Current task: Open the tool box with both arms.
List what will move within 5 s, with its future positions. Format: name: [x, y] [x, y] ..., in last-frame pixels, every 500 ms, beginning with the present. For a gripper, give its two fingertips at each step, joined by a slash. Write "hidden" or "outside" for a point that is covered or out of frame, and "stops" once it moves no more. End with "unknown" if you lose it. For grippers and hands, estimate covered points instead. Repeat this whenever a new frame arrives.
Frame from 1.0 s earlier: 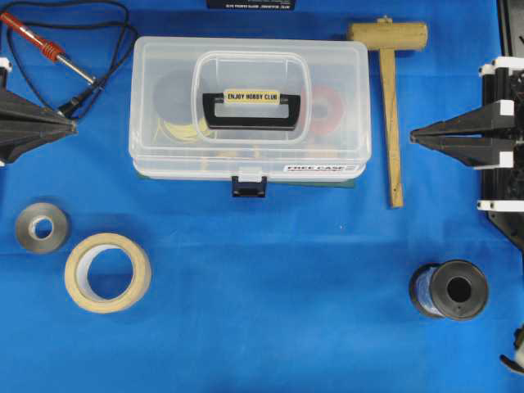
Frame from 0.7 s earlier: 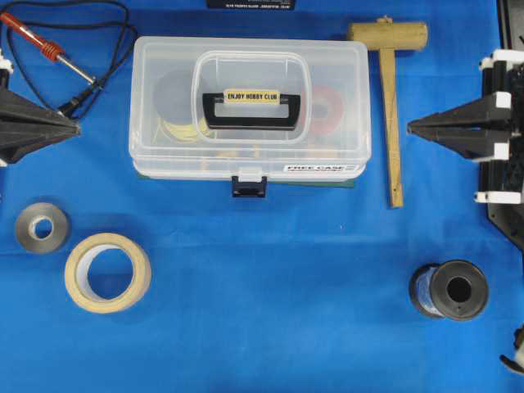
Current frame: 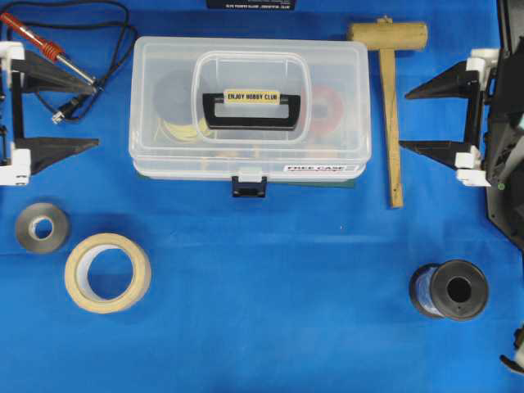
translucent toolbox lid with black handle: [250, 105] [250, 105] [251, 105] [251, 105] [252, 100] [252, 90] [253, 81] [254, 65] [256, 37] [256, 14] [255, 3]
robot's left gripper: [87, 85]/[89, 148] [113, 96]/[120, 154] [130, 101]/[137, 156] [130, 100]/[137, 155] [126, 91]/[133, 148] [119, 81]/[127, 140] [114, 46]/[129, 103] [113, 17]/[132, 73] outside/[134, 43] outside/[140, 15] outside
robot's right gripper: [404, 146]/[414, 90] [389, 143]/[401, 92] [366, 140]/[378, 89] [363, 140]/[374, 88] [365, 133]/[377, 80] [371, 127]/[384, 72] [372, 109]/[388, 55] [374, 73]/[396, 22] [376, 38]/outside [372, 9]/outside outside

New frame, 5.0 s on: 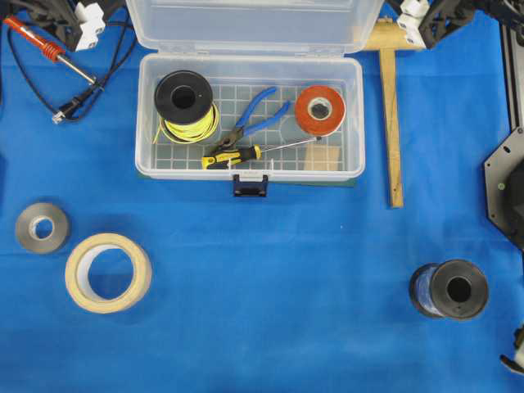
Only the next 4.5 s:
robot's left gripper: outside outside outside outside [113, 51]/[125, 112] [118, 114]/[115, 179] [70, 109]/[65, 176] [64, 118]/[60, 182] stops
robot's right gripper: outside outside outside outside [356, 101]/[372, 45] [354, 172]/[357, 111] [414, 170]/[417, 108] [427, 175]/[430, 117] stops

